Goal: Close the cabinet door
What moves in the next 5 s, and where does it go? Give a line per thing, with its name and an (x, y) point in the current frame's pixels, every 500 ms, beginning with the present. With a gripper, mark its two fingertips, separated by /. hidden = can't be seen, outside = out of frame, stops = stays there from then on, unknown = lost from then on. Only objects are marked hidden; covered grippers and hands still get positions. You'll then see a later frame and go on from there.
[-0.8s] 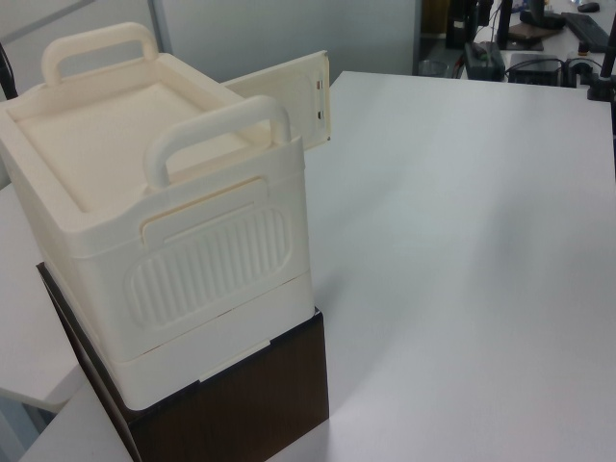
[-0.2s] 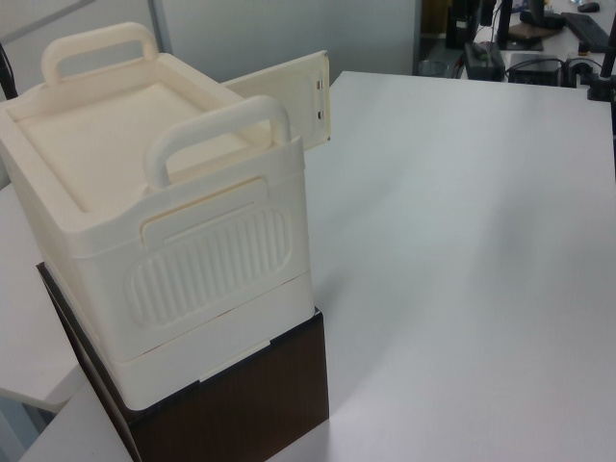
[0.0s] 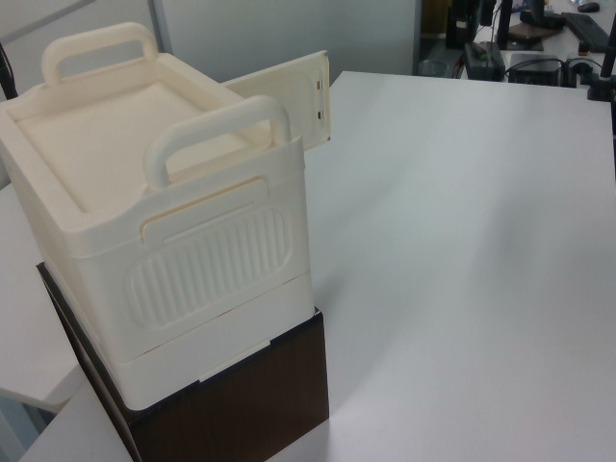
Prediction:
cream plastic cabinet door: (262, 118) (262, 118) (262, 118) (262, 118) (262, 118) (262, 118) (262, 118) (263, 119) (263, 148) (263, 167) hidden
gripper: (487, 26)/(465, 40) (486, 26)/(465, 41) (486, 27)/(465, 41) (476, 41)/(465, 48) (452, 39)/(449, 40) (396, 28)/(394, 28) (323, 45)/(320, 44) (301, 64)/(298, 63) (316, 107)/(313, 106) (321, 141)/(319, 141) (321, 142)/(318, 141)

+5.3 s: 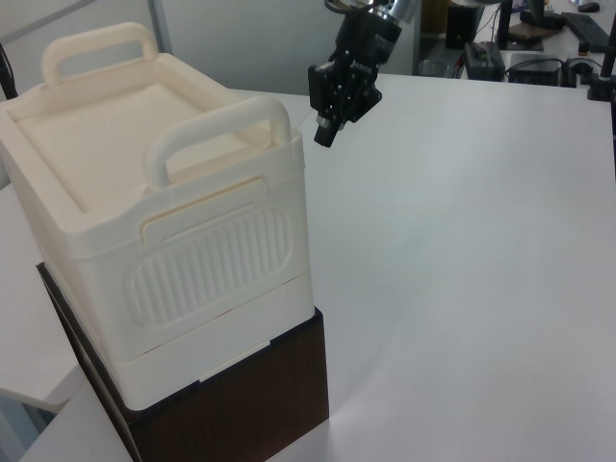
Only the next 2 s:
gripper: (322, 146)/(319, 145) (340, 158)/(336, 159) (409, 119)/(397, 133) (435, 80)/(421, 103) (453, 50)/(435, 69)

